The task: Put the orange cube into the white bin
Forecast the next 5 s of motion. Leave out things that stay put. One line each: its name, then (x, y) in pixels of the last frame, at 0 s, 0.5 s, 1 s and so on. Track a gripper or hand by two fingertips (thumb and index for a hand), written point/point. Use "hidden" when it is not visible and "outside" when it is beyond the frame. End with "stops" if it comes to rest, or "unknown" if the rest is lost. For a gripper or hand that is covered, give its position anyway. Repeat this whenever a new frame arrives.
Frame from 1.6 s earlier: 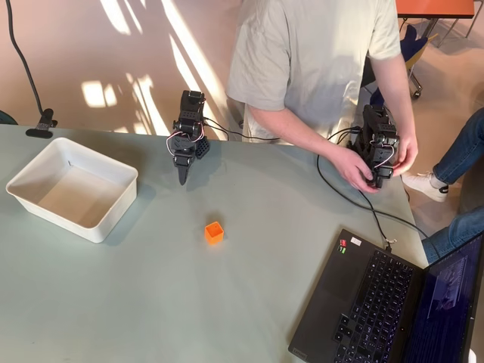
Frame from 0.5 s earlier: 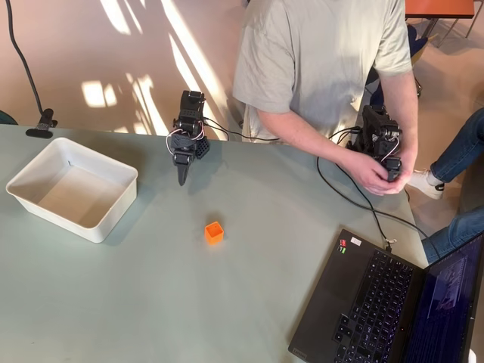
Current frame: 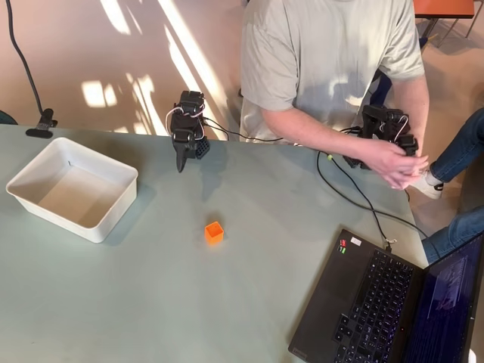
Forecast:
black robot gripper: (180, 172)/(181, 170) (194, 183)/(195, 181) (209, 194)/(208, 192) (216, 204)/(214, 198) (223, 219)/(215, 207) (225, 234)/(216, 222) (225, 237)/(216, 224) (225, 240)/(215, 226) (225, 242)/(214, 227) stops
hand on the left: (406, 154)/(427, 158) (419, 173)/(434, 178) (432, 192)/(441, 198) (441, 203)/(448, 209) (448, 212)/(458, 219) (445, 230)/(453, 234) (443, 232)/(451, 234) (442, 234)/(449, 235) (440, 236)/(447, 236) (438, 237)/(444, 237) (436, 237)/(442, 238)
hand on the right: (412, 163)/(405, 180) (411, 170)/(405, 183) (409, 177)/(405, 186) (409, 184)/(402, 188) (416, 194)/(407, 198) (414, 207)/(407, 209) (413, 209)/(405, 211) (411, 211)/(403, 213) (409, 212)/(402, 214) stops

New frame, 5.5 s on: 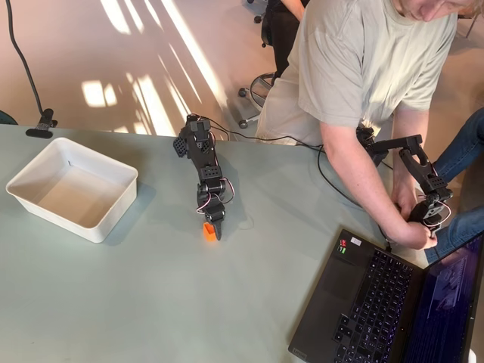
orange cube: (212, 231) (210, 228) (210, 228) (203, 222) (129, 191) (86, 176) (84, 177) (85, 214) stops
black robot gripper: (219, 240)/(212, 228) (217, 237)/(212, 228) (217, 237)/(212, 228) (208, 232)/(205, 222) (126, 200)/(132, 191) (77, 185)/(89, 178) (74, 186)/(88, 178) (65, 183)/(89, 180) (106, 150)/(123, 162) (127, 123)/(141, 138) (161, 147)/(169, 159)
hand on the left: (432, 237)/(436, 237) (430, 235)/(433, 237) (433, 230)/(438, 235) (433, 213)/(442, 225) (373, 181)/(384, 195) (321, 180)/(334, 194) (318, 180)/(330, 194) (341, 174)/(354, 191) (391, 140)/(405, 155) (397, 123)/(411, 134) (403, 143)/(418, 153)
hand on the right: (406, 213)/(399, 216) (406, 213)/(399, 216) (408, 212)/(401, 213) (408, 195)/(402, 201) (388, 179)/(379, 189) (334, 186)/(322, 191) (333, 186)/(321, 191) (355, 184)/(344, 193) (397, 163)/(381, 175) (397, 153)/(380, 160) (400, 172)/(382, 178)

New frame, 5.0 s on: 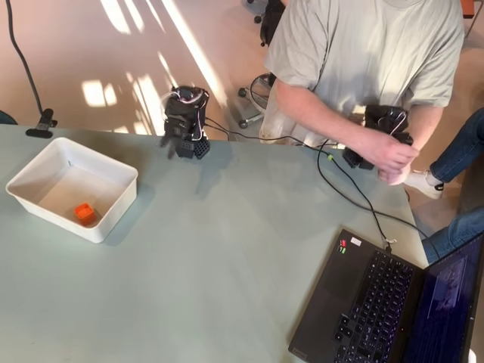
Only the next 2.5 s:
black robot gripper: (161, 147)/(169, 159) (178, 178)/(174, 172) (177, 184)/(178, 182) (177, 185)/(180, 184) (179, 185)/(181, 183) (181, 185)/(181, 183)
hand on the left: (403, 143)/(418, 153) (391, 167)/(403, 176) (383, 176)/(394, 185) (380, 178)/(393, 186) (377, 180)/(392, 187) (375, 181)/(392, 188)
hand on the right: (400, 172)/(382, 178) (396, 175)/(384, 186) (392, 174)/(382, 185) (390, 174)/(381, 184) stops

